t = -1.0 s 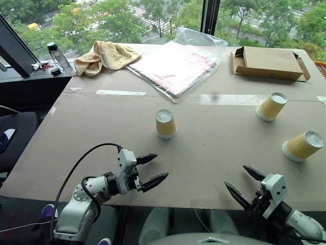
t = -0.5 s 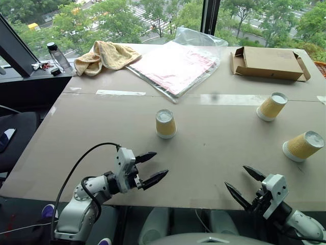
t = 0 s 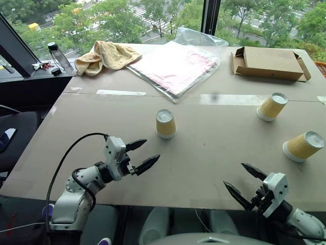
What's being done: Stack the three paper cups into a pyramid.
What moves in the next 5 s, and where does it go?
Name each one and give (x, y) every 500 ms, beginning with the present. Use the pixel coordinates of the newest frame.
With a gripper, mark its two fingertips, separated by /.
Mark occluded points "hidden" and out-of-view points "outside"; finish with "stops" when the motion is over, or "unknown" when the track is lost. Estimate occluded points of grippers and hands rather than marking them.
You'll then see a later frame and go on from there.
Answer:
yellow paper cup: (166, 124) (166, 124) (174, 124) (185, 122) (190, 123) stops
yellow paper cup: (303, 146) (303, 146) (303, 146) (301, 146) (299, 144) (285, 139) (259, 131) (232, 126) (215, 126) stops
left gripper: (147, 140)/(160, 155) (153, 113)/(165, 128) (169, 114)/(177, 123) (178, 113)/(185, 125) (177, 114)/(183, 132) (176, 130)/(178, 153) (167, 136)/(171, 158) (153, 141)/(158, 164) (146, 140)/(151, 163) (154, 127)/(162, 150) (163, 116)/(171, 140)
right gripper: (241, 163)/(223, 180) (234, 143)/(215, 168) (241, 152)/(220, 175) (267, 150)/(241, 165) (306, 144)/(273, 147) (305, 136)/(276, 137) (274, 125)/(254, 130) (245, 116)/(230, 126) (225, 115)/(213, 127) (237, 106)/(218, 120) (280, 94)/(259, 99)

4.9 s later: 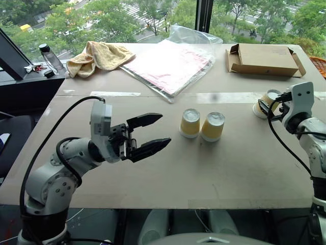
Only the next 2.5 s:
yellow paper cup: (268, 105) (270, 105) (238, 86) (212, 104) (207, 108) (207, 108)
left gripper: (163, 115)/(171, 138) (162, 121)/(169, 145) (147, 123)/(154, 143) (128, 125)/(135, 146) (129, 121)/(134, 142) (140, 116)/(145, 135)
right gripper: (280, 94)/(258, 100) (279, 94)/(264, 96) (251, 71)/(231, 82) (219, 86)/(203, 101) (212, 90)/(195, 110) (228, 79)/(210, 103)

